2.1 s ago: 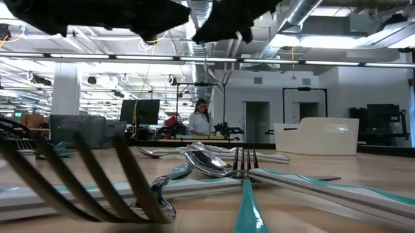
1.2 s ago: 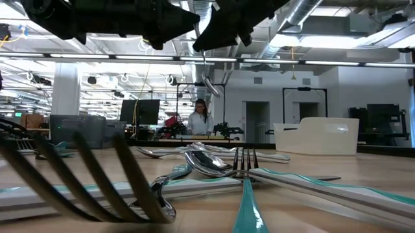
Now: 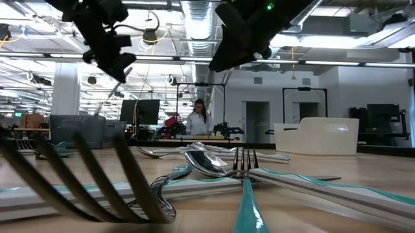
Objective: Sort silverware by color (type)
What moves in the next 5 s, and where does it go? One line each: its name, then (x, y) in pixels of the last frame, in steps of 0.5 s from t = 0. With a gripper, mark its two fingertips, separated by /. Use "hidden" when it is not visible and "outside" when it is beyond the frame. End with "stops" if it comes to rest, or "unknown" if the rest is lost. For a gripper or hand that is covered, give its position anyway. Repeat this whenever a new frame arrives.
white-handled spoon: (113, 93) (97, 115) (107, 129) stops
robot's left gripper: (122, 83)/(123, 84) (105, 111)/(106, 112) (106, 116)/(111, 118) (130, 70)/(135, 68) (132, 61)/(132, 55) (139, 70)/(141, 70) (139, 87)/(142, 88) (140, 80)/(143, 78) (137, 77)/(142, 78) (136, 81)/(140, 81) (145, 72)/(148, 64)
robot's right gripper: (211, 68)/(217, 70) (211, 69)/(217, 71) (212, 70)/(218, 73) (209, 77)/(215, 79) (213, 82)/(219, 84) (210, 90)/(215, 91) (209, 92)/(214, 93) (207, 126)/(213, 127) (205, 127)/(208, 128) (216, 132)/(218, 134) (334, 116)/(322, 118)

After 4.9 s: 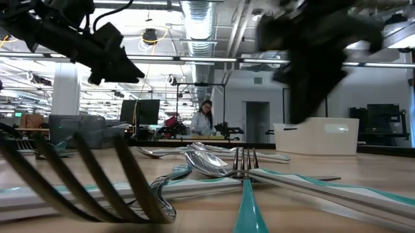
teal-handled fork: hidden hidden hidden hidden hidden (227, 53) (215, 54) (194, 56) (183, 49) (179, 36) (190, 24)
robot's left gripper: (140, 80)/(144, 76) (145, 19)/(140, 4) (145, 33)/(142, 19) (145, 34)/(142, 21) (144, 36)/(142, 23) (145, 62)/(144, 54) (141, 42)/(135, 34) (138, 59)/(136, 51) (151, 46)/(149, 38) (168, 51)/(168, 43) (177, 43)/(175, 33)
robot's right gripper: (300, 124)/(292, 125) outside outside outside outside (244, 57)/(244, 57) outside (181, 35)/(182, 35) (182, 9)/(182, 9) outside outside

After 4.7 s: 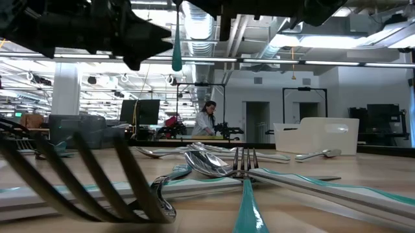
teal-handled fork: (177, 31) (199, 19) (199, 18) (201, 15) (233, 32) (283, 65) hidden hidden hidden hidden hidden
robot's left gripper: (174, 45)/(172, 35) (179, 38)/(177, 27) (186, 27)/(184, 16) (192, 30)/(191, 20) (200, 42)/(200, 34) (200, 41)/(200, 34) (200, 43)/(200, 35) (198, 54)/(199, 47) (186, 52)/(187, 47) (138, 68)/(139, 64) (135, 68)/(136, 64)
robot's right gripper: outside outside outside outside outside (269, 38)/(270, 39) (301, 98)/(303, 98) (283, 84)/(290, 88) (247, 55)/(251, 65) (221, 97)/(227, 104) (224, 140)/(231, 141)

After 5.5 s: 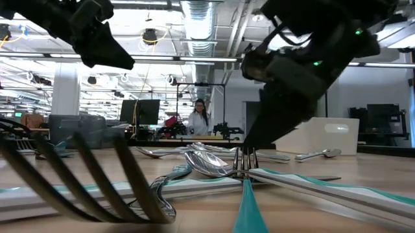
large teal-handled fork: (113, 184) (113, 184) (113, 184) (113, 184) (113, 184) (134, 191) (172, 190) (252, 166) (265, 168) (268, 167) (259, 162)
white-handled knife: (139, 193) (139, 193) (139, 193) (139, 193) (139, 193) (145, 195) (182, 183) (217, 172) (219, 172) (225, 171) (243, 166)
teal-handled fork: (248, 197) (248, 197) (248, 197) (248, 197) (248, 197) (258, 199) (272, 198) (282, 184) (292, 183) (296, 183) (309, 180)
white-handled spoon: (302, 185) (302, 185) (302, 185) (302, 185) (302, 185) (303, 184) (307, 180) (320, 168) (322, 168) (322, 168) (325, 166)
robot's left gripper: (133, 67)/(134, 64) (133, 67)/(135, 63) (133, 68)/(135, 63) (130, 69)/(130, 64) (122, 75)/(121, 72) (120, 77)/(118, 75) (124, 72)/(123, 71) (122, 75)/(121, 73) (117, 81)/(117, 80) stops
robot's right gripper: (243, 152)/(246, 153) (258, 152)/(253, 155) (288, 111)/(270, 118) (229, 47)/(222, 59) (235, 127)/(222, 131) (226, 186)/(214, 180) (237, 197)/(235, 196) (235, 124)/(235, 124) (272, 149)/(264, 148) (266, 179)/(259, 175) (283, 168)/(282, 168)

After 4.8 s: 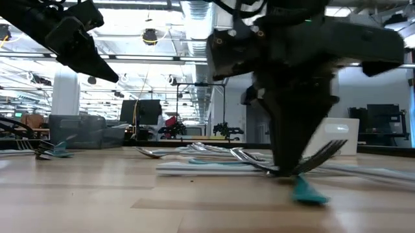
large teal-handled fork: (271, 164) (241, 157) (241, 161) (241, 161) (241, 161) (241, 161) (241, 161) (241, 162) (243, 159) (246, 126) (232, 157)
white-handled knife: (245, 170) (239, 162) (235, 164) (235, 164) (235, 164) (235, 164) (235, 164) (235, 164) (237, 163) (241, 120) (228, 40)
teal-handled fork: (303, 182) (316, 176) (311, 172) (311, 172) (311, 172) (311, 172) (311, 172) (311, 172) (311, 172) (321, 149) (353, 171)
white-handled spoon: (323, 168) (328, 162) (334, 163) (334, 163) (334, 163) (334, 163) (334, 163) (334, 163) (334, 163) (350, 135) (371, 161)
robot's left gripper: (118, 80)/(117, 79) (118, 80)/(117, 79) (118, 80)/(118, 79) (118, 80)/(118, 79) (117, 81)/(117, 80) (116, 82)/(116, 81) (115, 83)/(115, 82) (115, 83)/(115, 82) (115, 83)/(115, 82) (115, 83)/(115, 82) (117, 92)/(117, 91)
robot's right gripper: (297, 184)/(296, 184) (268, 120)/(268, 120) (226, 109)/(225, 109) (185, 125)/(185, 123) (182, 138)/(183, 136) (189, 155)/(190, 152) (204, 173)/(205, 168) (209, 175)/(209, 174) (205, 165)/(205, 164) (202, 115)/(202, 114) (183, 4)/(185, 6)

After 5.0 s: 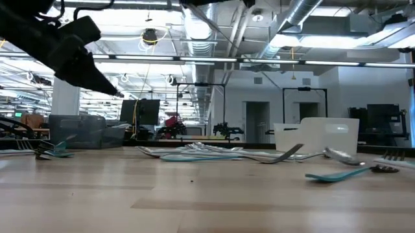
white-handled knife: (228, 40) (211, 60) (199, 52) hidden hidden hidden hidden hidden hidden hidden hidden
robot's left gripper: (117, 92)/(117, 91) (133, 58)/(128, 50) (181, 41)/(183, 31) (202, 31)/(202, 24) (145, 28)/(145, 28) outside outside outside (70, 28)/(69, 19) (106, 71)/(111, 73) (135, 89)/(138, 88)
robot's right gripper: (183, 4)/(185, 6) (194, 11)/(196, 14) (187, 12)/(189, 15) (187, 4)/(188, 7) outside/(193, 1) (187, 17)/(196, 29) (191, 19)/(201, 31) (195, 34)/(205, 45) (207, 69)/(216, 74) (213, 104)/(222, 105) (214, 105)/(221, 108)

